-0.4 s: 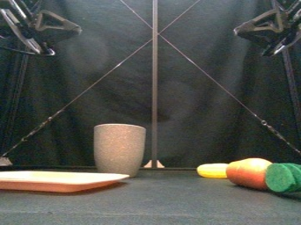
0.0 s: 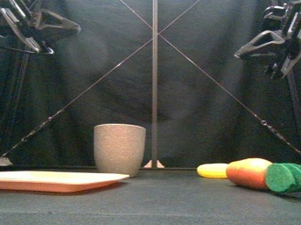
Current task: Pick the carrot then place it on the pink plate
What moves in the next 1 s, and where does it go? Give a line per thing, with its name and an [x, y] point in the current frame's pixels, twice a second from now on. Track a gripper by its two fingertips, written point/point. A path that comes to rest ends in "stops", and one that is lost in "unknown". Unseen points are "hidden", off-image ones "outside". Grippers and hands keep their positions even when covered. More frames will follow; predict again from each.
right gripper: [236, 54]/[237, 57] [241, 83]/[245, 85] [241, 101]/[247, 135]

